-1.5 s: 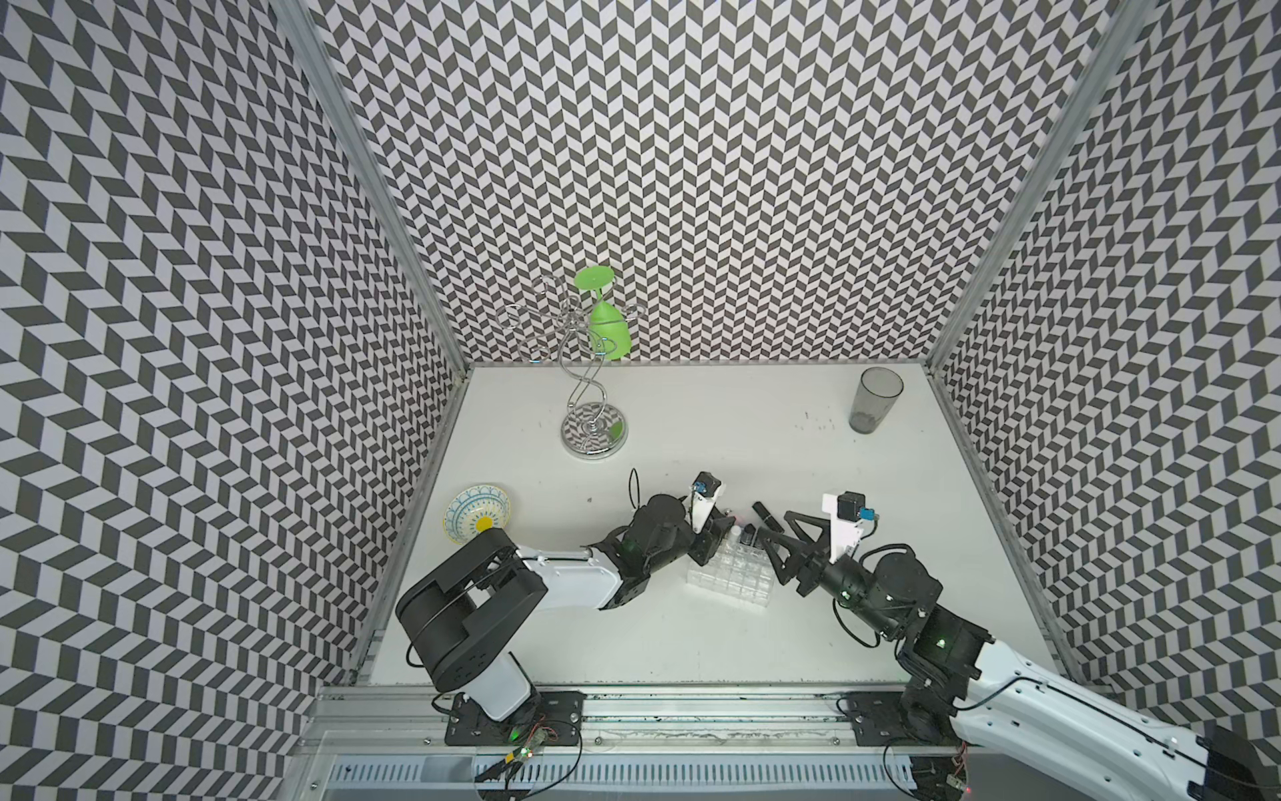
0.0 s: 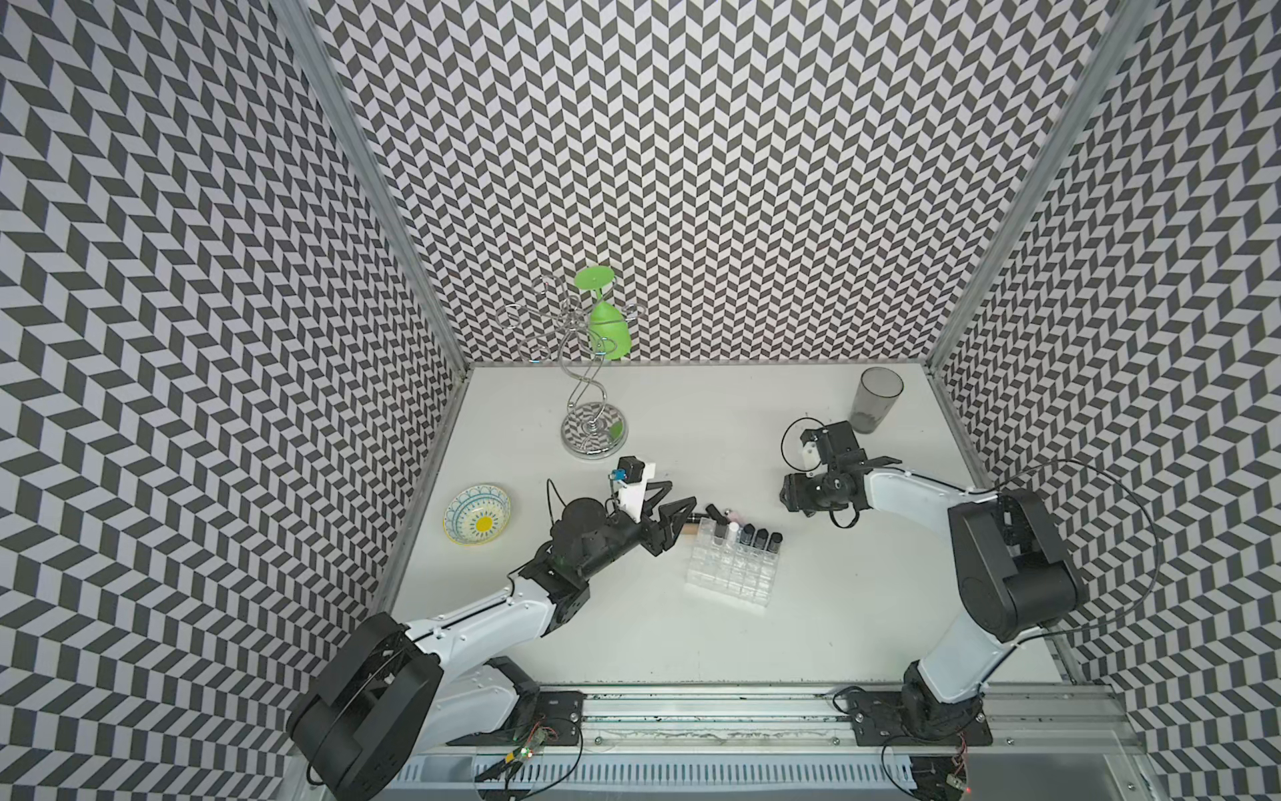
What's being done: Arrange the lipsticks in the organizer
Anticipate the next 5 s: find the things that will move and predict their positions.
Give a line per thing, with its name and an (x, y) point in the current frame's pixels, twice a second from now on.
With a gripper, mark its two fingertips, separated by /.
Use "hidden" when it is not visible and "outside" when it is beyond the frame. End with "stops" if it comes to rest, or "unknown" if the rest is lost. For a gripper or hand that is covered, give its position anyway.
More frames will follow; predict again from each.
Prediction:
robot's left gripper: (672, 485)/(695, 501) (673, 494)/(694, 510) (691, 512)/(707, 542) (697, 520)/(710, 556) (698, 529)/(707, 559) (707, 538)/(712, 565) (711, 538)/(715, 566) (713, 482)/(726, 492) (689, 514)/(701, 520) (699, 532)/(713, 538) (704, 540)/(713, 544)
robot's right gripper: (782, 495)/(807, 495) (792, 493)/(800, 492) (759, 460)/(765, 457) (700, 539)/(701, 533) (707, 543)/(708, 535) (702, 540)/(702, 533) (702, 538)/(702, 531) (709, 545)/(713, 538) stops

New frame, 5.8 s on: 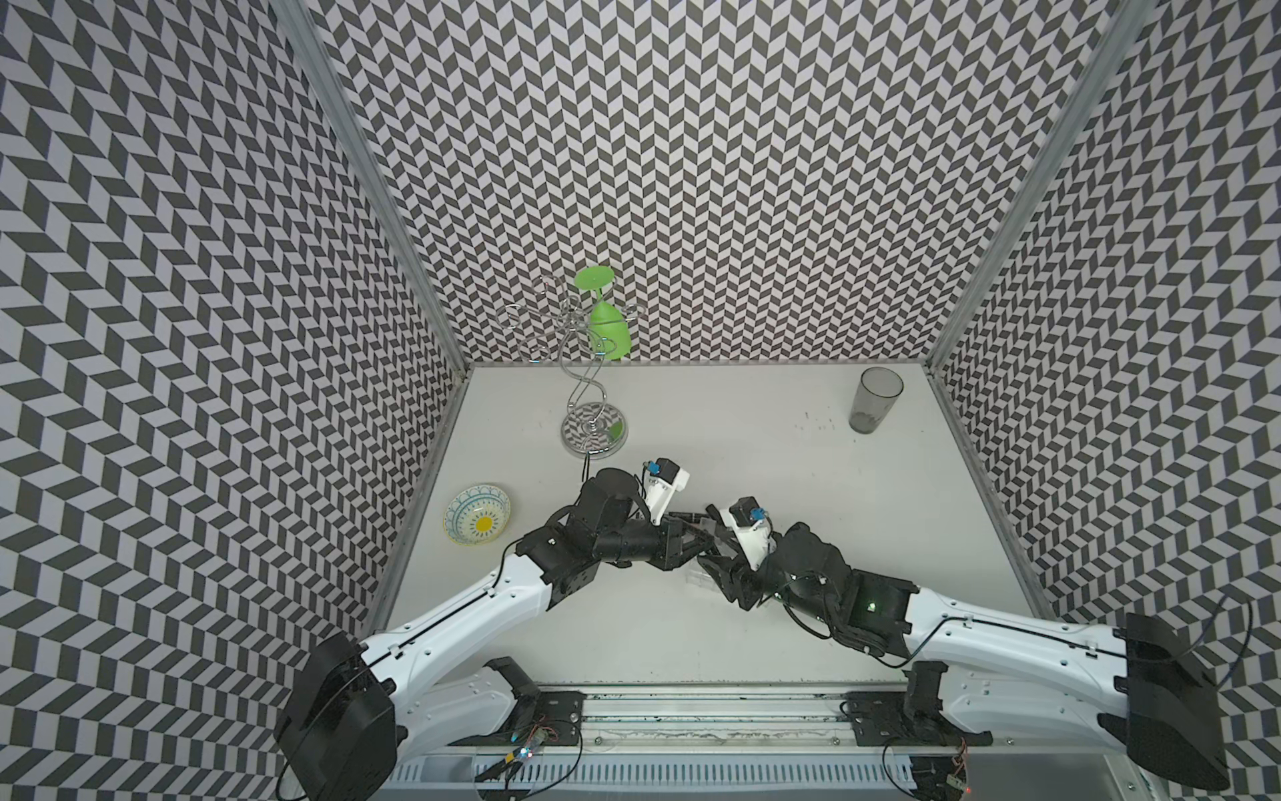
black lipstick: (705, 539) hidden hidden hidden hidden hidden (685, 521) stops
robot's left gripper: (705, 537)/(712, 540) (686, 509)/(695, 512) (698, 497)/(707, 500) (699, 501)/(709, 504) (696, 510)/(719, 517) (656, 504)/(684, 506) (660, 508)/(683, 515) (662, 525)/(681, 531) (662, 536)/(680, 543) (667, 543)/(685, 549) (674, 541)/(687, 544)
robot's right gripper: (700, 558)/(720, 537) (750, 543)/(774, 526) (761, 545)/(787, 530) (761, 547)/(787, 532) (762, 547)/(789, 532) (753, 553)/(780, 539) stops

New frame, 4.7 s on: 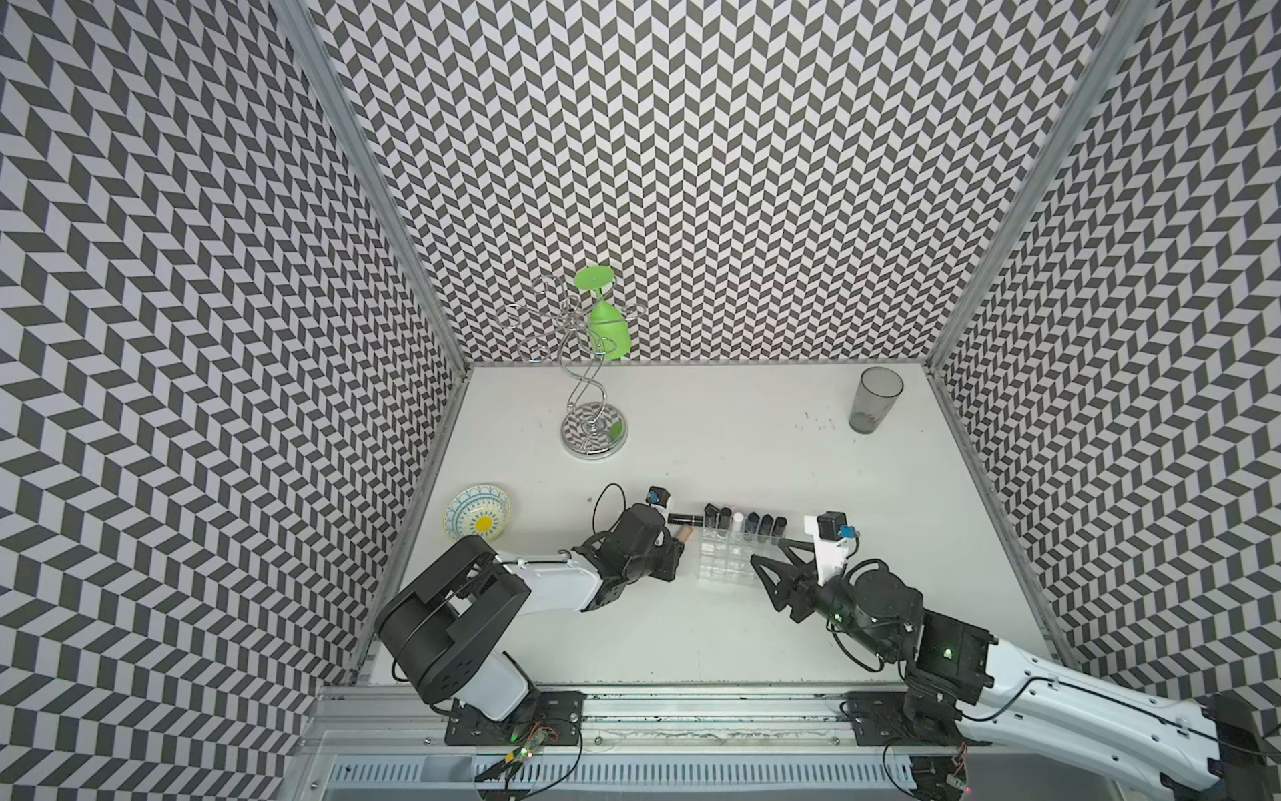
beige lipstick with black cap: (679, 541) hidden hidden hidden (709, 548) (710, 547) (715, 547) (727, 538) (739, 533) (755, 515) (731, 511)
robot's left gripper: (669, 544)/(683, 548) (683, 538)/(686, 539) (674, 536)/(679, 538) (707, 544)/(709, 551) (713, 548)/(714, 556) (717, 553)/(719, 561) (702, 520)/(717, 557) (668, 502)/(699, 527) (677, 515)/(704, 537) (686, 544)/(696, 554) (693, 504)/(686, 508)
robot's right gripper: (754, 558)/(779, 543) (754, 557)/(779, 542) (750, 556)/(773, 542) (742, 546)/(756, 528) (723, 553)/(730, 535) (719, 544)/(723, 535) (723, 536)/(727, 530) (730, 520)/(737, 516) (746, 516)/(754, 513) (772, 503)/(776, 498) (751, 505)/(756, 496)

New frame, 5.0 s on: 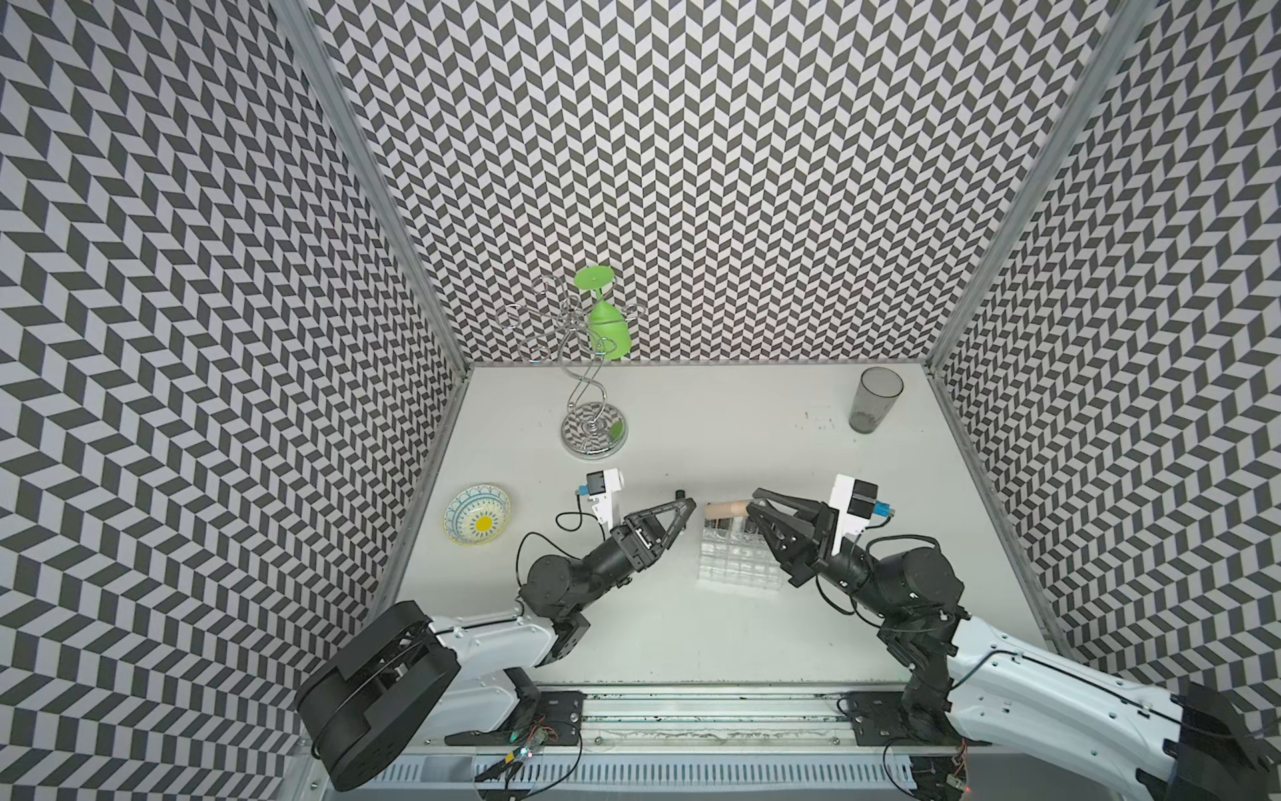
beige lipstick with black cap: (731, 511) (715, 511) (709, 517) (711, 521) (707, 525) (703, 523) (691, 527) (689, 527) (701, 507) hidden hidden
robot's left gripper: (693, 504)/(686, 508) (699, 505)/(689, 499) (695, 498)/(689, 492) (694, 494)/(691, 490) (696, 497)/(691, 491) (692, 495)/(687, 488) (683, 488)/(682, 484) (683, 489)/(682, 487) (699, 464)/(706, 466) (704, 491)/(713, 496) (700, 495)/(709, 499)
robot's right gripper: (751, 505)/(756, 496) (716, 511)/(723, 499) (709, 520)/(717, 508) (711, 526)/(718, 514) (701, 527)/(709, 517) (704, 528)/(714, 519) (688, 533)/(698, 525) (677, 552)/(722, 511) (771, 466)/(817, 447) (769, 495)/(806, 482) (786, 498)/(822, 486)

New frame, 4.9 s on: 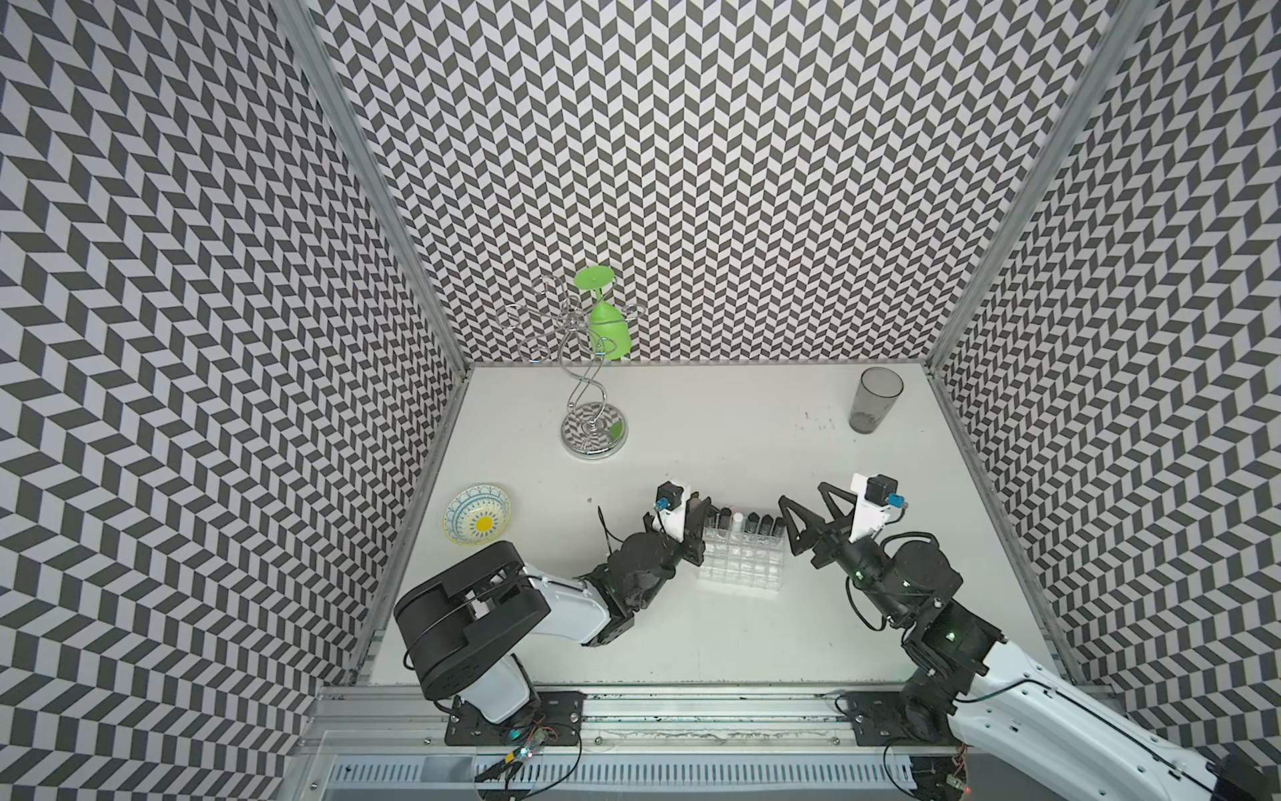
robot's left gripper: (699, 496)/(708, 500) (709, 500)/(718, 505) (711, 499)/(721, 503) (708, 499)/(721, 505) (708, 501)/(718, 504) (701, 502)/(722, 510) (694, 484)/(725, 489) (657, 491)/(688, 493) (666, 487)/(693, 489) (681, 489)/(689, 490) (675, 491)/(683, 492)

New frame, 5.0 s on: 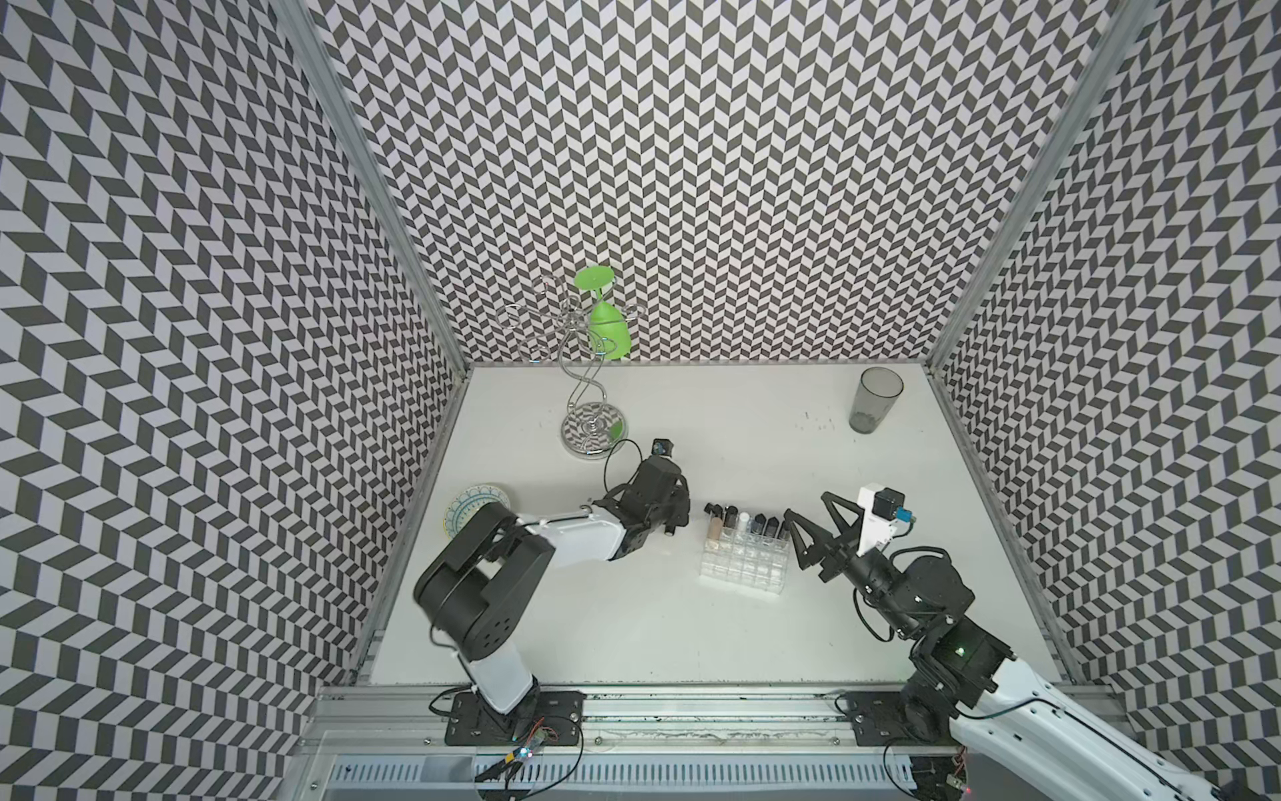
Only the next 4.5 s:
black lipstick: (673, 517) (676, 511) (697, 526) (699, 532) (698, 535) (695, 535) (690, 538) (692, 543) stops
robot's left gripper: (675, 491)/(683, 492) (693, 481)/(697, 486) (709, 505)/(713, 513) (713, 506)/(717, 513) (706, 510)/(710, 517) (693, 507)/(703, 521) (684, 508)/(703, 521) (692, 520)/(701, 525) stops
robot's right gripper: (787, 512)/(821, 496) (759, 533)/(780, 509) (723, 556)/(730, 527) (701, 568)/(707, 541) (688, 551)/(690, 538) (686, 547)/(689, 540) (687, 555)/(691, 547) (685, 566)/(688, 558) (684, 567)/(688, 558) (714, 552)/(732, 527)

